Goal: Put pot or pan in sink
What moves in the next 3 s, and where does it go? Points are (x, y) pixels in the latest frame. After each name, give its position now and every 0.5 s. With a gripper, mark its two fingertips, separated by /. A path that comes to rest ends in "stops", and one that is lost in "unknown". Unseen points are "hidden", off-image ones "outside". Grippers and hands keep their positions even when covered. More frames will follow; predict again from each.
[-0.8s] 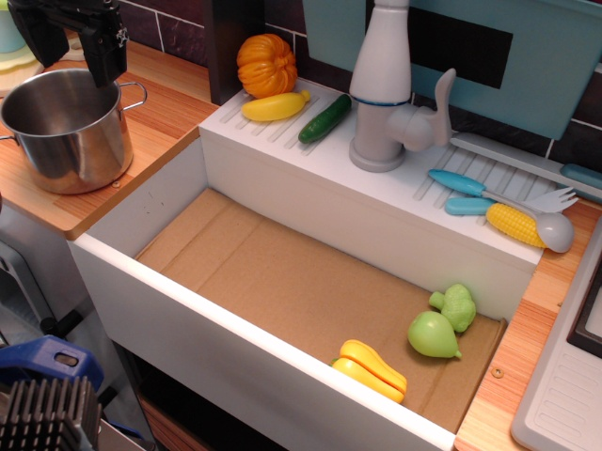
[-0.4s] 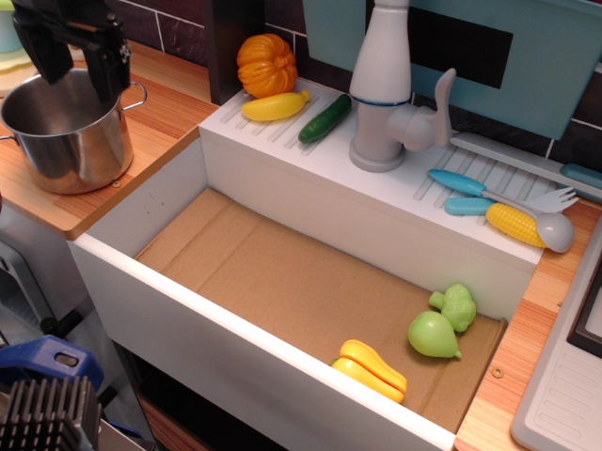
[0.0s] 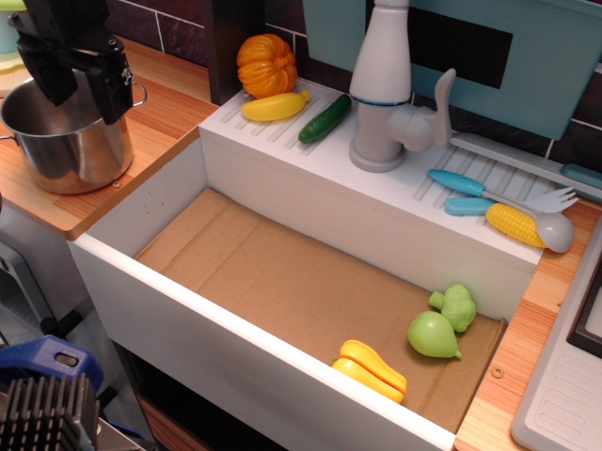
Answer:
stainless steel pot: (69, 131) (69, 131) (65, 134) (73, 141) (123, 153) (170, 177) (217, 201)
black robot gripper: (62, 101)/(111, 120) (74, 129)/(119, 151) (98, 155)/(120, 166) (112, 158)/(124, 164) (167, 164)/(177, 170) (215, 185)/(225, 191) (263, 206)/(273, 212)

